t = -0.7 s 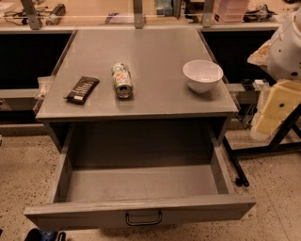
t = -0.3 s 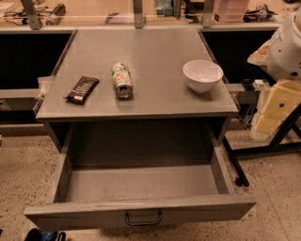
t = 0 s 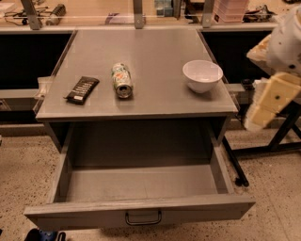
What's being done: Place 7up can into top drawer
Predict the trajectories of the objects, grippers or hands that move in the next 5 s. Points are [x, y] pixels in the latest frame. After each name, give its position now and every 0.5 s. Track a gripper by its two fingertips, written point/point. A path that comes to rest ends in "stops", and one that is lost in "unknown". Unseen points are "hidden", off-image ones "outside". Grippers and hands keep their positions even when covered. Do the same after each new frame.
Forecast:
robot gripper: [252, 128]/[248, 56] [213, 100]/[223, 47] [171, 82]/[199, 46] [135, 71]/[178, 48] [114, 63]/[164, 50] [99, 58]/[155, 52] [101, 64]/[155, 56] [103, 73]/[152, 64] [108, 82]/[141, 76] [112, 87]/[134, 82] [114, 84]/[135, 75]

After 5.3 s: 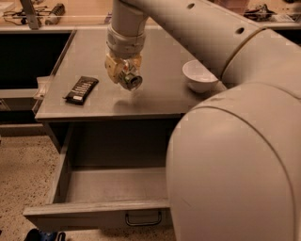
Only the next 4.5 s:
green and silver 7up can: [124, 74] [118, 77] [102, 86] [103, 100] [105, 113] [121, 134] [131, 151] [137, 163] [136, 172] [136, 173]
robot gripper: [115, 82]/[135, 71] [111, 86]/[128, 73] [98, 100]/[110, 81] [103, 114]/[109, 94] [107, 128]/[108, 106] [125, 148]/[120, 126] [136, 164]/[130, 144] [141, 175]/[138, 157] [139, 184]/[138, 166] [139, 186]/[138, 166]

